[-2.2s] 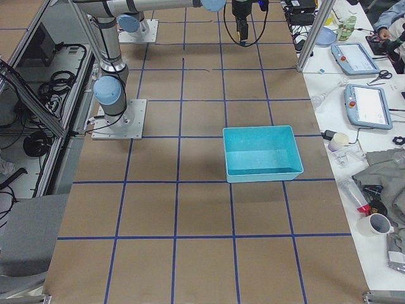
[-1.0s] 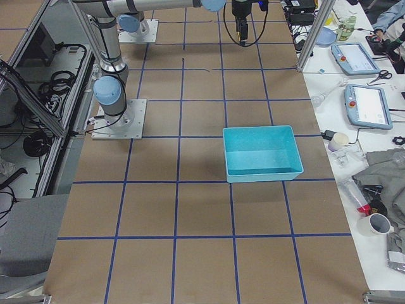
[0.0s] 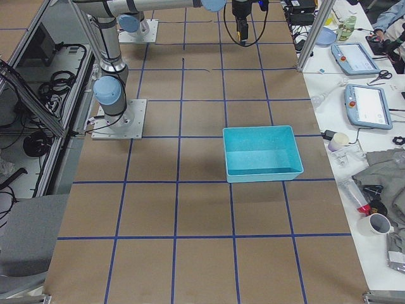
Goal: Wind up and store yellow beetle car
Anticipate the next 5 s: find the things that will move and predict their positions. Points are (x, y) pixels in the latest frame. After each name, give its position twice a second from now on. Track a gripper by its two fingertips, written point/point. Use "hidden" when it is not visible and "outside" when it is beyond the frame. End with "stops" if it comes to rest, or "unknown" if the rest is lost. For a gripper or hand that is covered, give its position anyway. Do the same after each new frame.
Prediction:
robot's left gripper: outside outside outside outside/(244, 3) (238, 10)/(251, 12) (237, 21)/(250, 21) (236, 30)/(249, 30) (235, 34)/(247, 34) (236, 35)/(246, 35) (240, 33)/(246, 33) (242, 38)/(249, 38)

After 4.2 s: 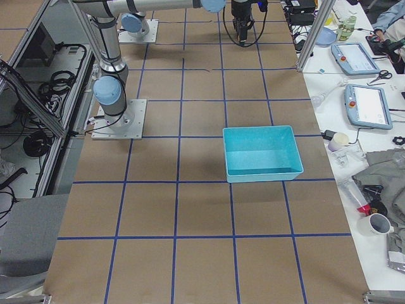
yellow toy beetle car: hidden hidden (246, 41) hidden hidden hidden hidden (235, 23) (235, 22) (234, 19) (233, 18)
robot's left gripper: (238, 35)/(245, 35) (241, 34)/(247, 33) (242, 40)/(248, 40) (241, 42)/(247, 42) (240, 41)/(246, 41) (239, 37)/(245, 37) (238, 30)/(244, 30) (235, 23)/(241, 23) (233, 17)/(239, 17) (231, 12)/(236, 12) (229, 6)/(240, 6)

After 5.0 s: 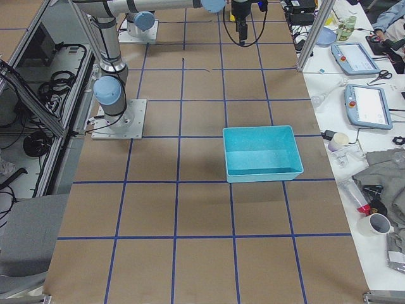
yellow toy beetle car: (233, 17) (235, 55) (237, 93) (238, 123) (238, 123) (238, 123) (238, 123) (238, 123) (238, 123) (238, 123) (245, 126)
robot's left gripper: (229, 6)/(240, 7) outside outside outside outside outside outside/(227, 1) outside stops
robot's right gripper: (239, 33)/(242, 46) (239, 33)/(242, 46) (239, 33)/(242, 46) (239, 33)/(242, 46) (238, 36)/(245, 49) (238, 59)/(253, 68) (236, 95)/(255, 100) (231, 116)/(248, 116) (233, 124)/(249, 121) (230, 124)/(247, 123) (233, 125)/(242, 125)

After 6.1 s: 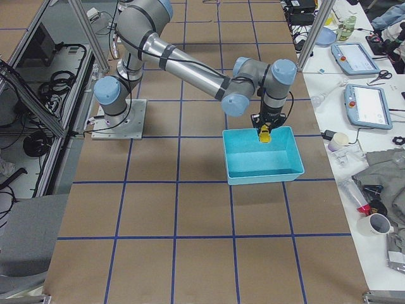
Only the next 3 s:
yellow toy beetle car: (265, 134) (261, 150) (258, 160) stops
robot's right gripper: (259, 134)/(268, 134) (255, 153)/(264, 153) (251, 159)/(260, 158) (247, 139)/(267, 141) (246, 88)/(265, 93) (240, 53)/(255, 61) (236, 41)/(242, 53)

